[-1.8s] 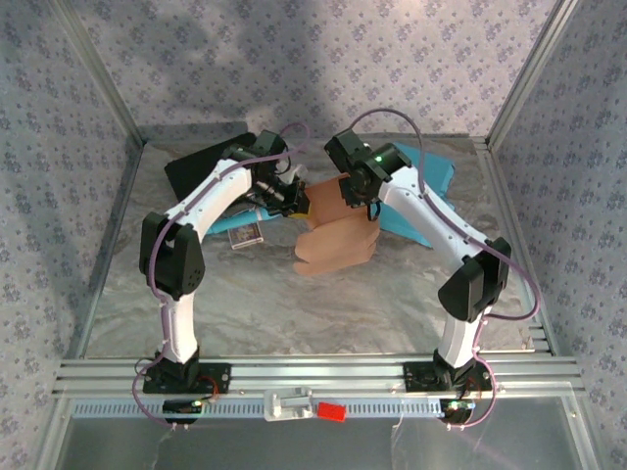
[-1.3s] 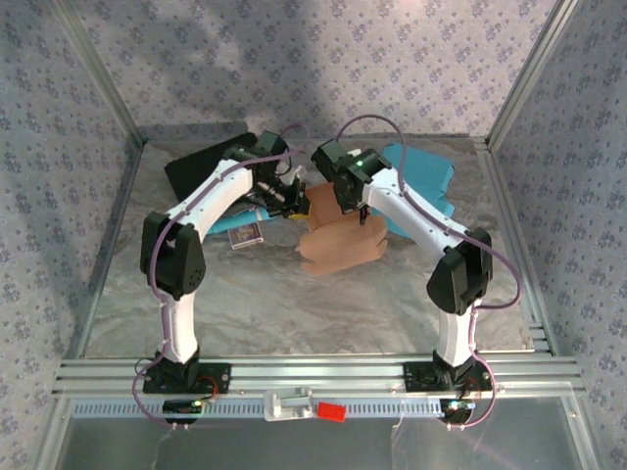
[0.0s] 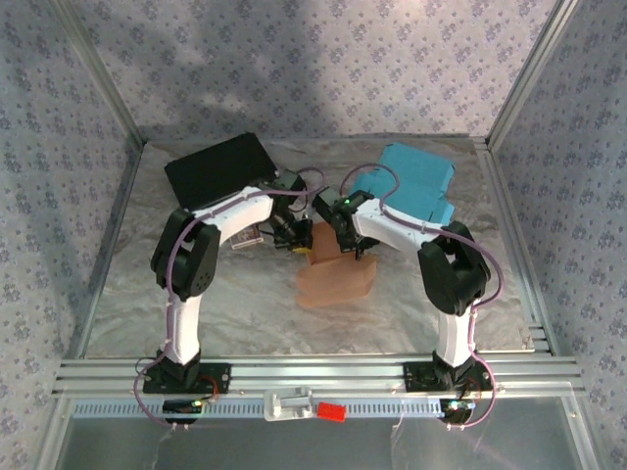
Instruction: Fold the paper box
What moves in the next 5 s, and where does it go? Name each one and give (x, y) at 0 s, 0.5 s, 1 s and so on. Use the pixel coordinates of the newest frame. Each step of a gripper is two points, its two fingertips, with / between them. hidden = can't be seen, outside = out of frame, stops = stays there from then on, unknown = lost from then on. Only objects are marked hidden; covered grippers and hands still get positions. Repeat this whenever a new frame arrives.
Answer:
robot's left gripper: (306, 251)/(308, 250) (310, 251)/(312, 250) (310, 251)/(310, 251) (307, 257)/(313, 256) (308, 257)/(309, 257) (302, 241)/(315, 239) (305, 243)/(311, 242) (307, 242)/(308, 242) (301, 236)/(316, 233) (301, 236)/(311, 234) (307, 240)/(310, 240)

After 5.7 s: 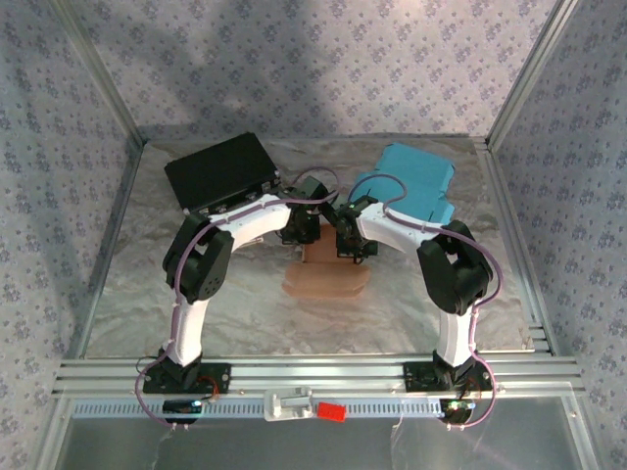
robot's left gripper: (304, 240)/(306, 240) (302, 238)/(317, 235) (295, 241)/(309, 238) (297, 229)/(303, 226) (300, 246)/(304, 243) (297, 244)/(303, 239) (298, 239)/(302, 236) (301, 243)/(304, 240) (300, 247)/(303, 245) stops

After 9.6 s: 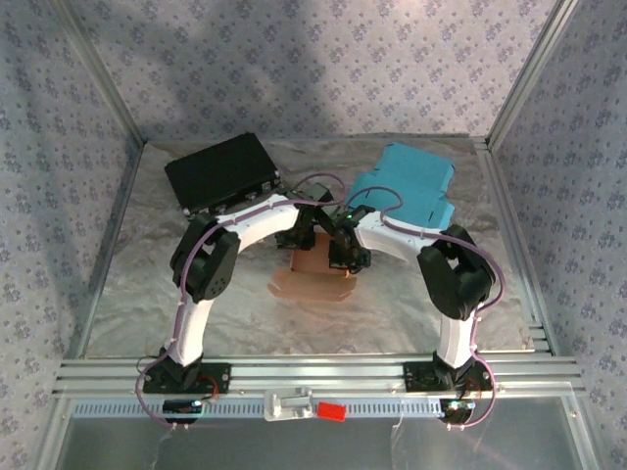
orange paper box: (315, 267) (321, 259) (326, 250) (331, 242) (324, 252) (318, 258) (325, 257) (328, 256) (325, 252) (317, 248) (317, 248)
robot's left gripper: (287, 246)/(299, 247) (291, 247)/(308, 247) (280, 243)/(299, 242) (239, 231)/(252, 226) (279, 270)/(289, 265) (285, 268)/(295, 262) (289, 261)/(298, 254) (294, 253)/(303, 247) (304, 236)/(313, 230) (304, 232)/(313, 225) (266, 209)/(281, 204)
robot's right gripper: (347, 266)/(348, 266) (346, 265)/(348, 265) (350, 266)/(351, 266) (358, 268)/(359, 269) (340, 286)/(341, 287) (333, 275)/(340, 288) (347, 232)/(363, 239) (346, 259)/(363, 264) (322, 269)/(338, 278) (339, 243)/(354, 249) (361, 206)/(375, 201)

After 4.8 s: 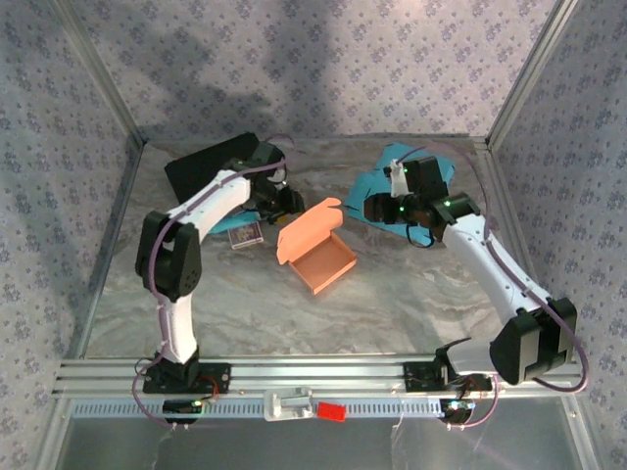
orange paper box: (316, 248) (317, 248) (317, 247) (317, 246) (319, 248) (320, 250) (321, 251) (322, 252) (323, 248) (323, 245) (323, 237)
robot's left gripper: (287, 220)/(300, 214) (261, 244)/(278, 241) (269, 251)/(282, 253) (279, 250)/(281, 250) (279, 250)/(280, 251) (286, 242)/(286, 242) (285, 242)/(285, 242) (285, 239)/(285, 239) (286, 235)/(286, 235) (288, 230)/(288, 230) (289, 223)/(289, 223)
robot's right gripper: (366, 209)/(381, 209) (351, 211)/(363, 204) (347, 211)/(357, 202) (347, 213)/(357, 205) (351, 212)/(362, 201) (351, 225)/(362, 208) (352, 231)/(361, 217) (352, 225)/(358, 217) (352, 225)/(356, 220) (354, 226)/(357, 222) (356, 223)/(357, 222)

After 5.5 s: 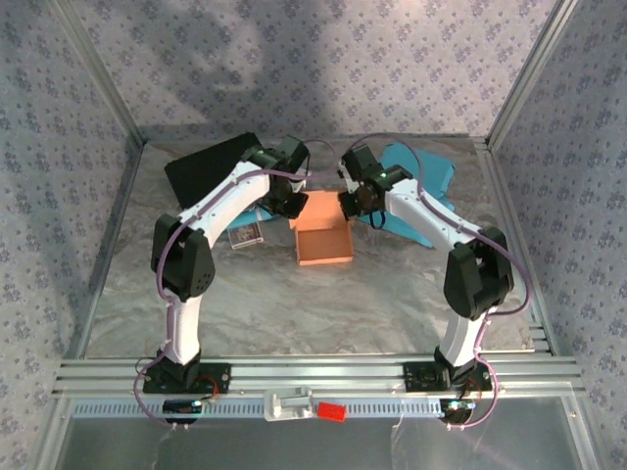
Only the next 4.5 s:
orange paper box: (322, 228) (310, 213) (310, 219) (315, 214) (314, 214) (316, 217) (320, 225) (322, 237) (324, 251) (323, 255)
robot's left gripper: (291, 215)/(291, 216) (283, 198)/(283, 198) (285, 206)/(285, 206) (289, 200)/(289, 200) (290, 212)/(290, 212) (291, 216)/(292, 216) (295, 220)/(296, 220) (295, 233)/(295, 233) (289, 257)/(294, 258) (278, 272)/(290, 272)
robot's right gripper: (352, 208)/(352, 208) (338, 197)/(338, 197) (337, 206)/(337, 206) (338, 198)/(339, 198) (340, 209)/(340, 209) (334, 213)/(344, 215) (333, 197)/(353, 210) (353, 213)/(368, 232) (338, 243)/(353, 262) (338, 255)/(353, 272)

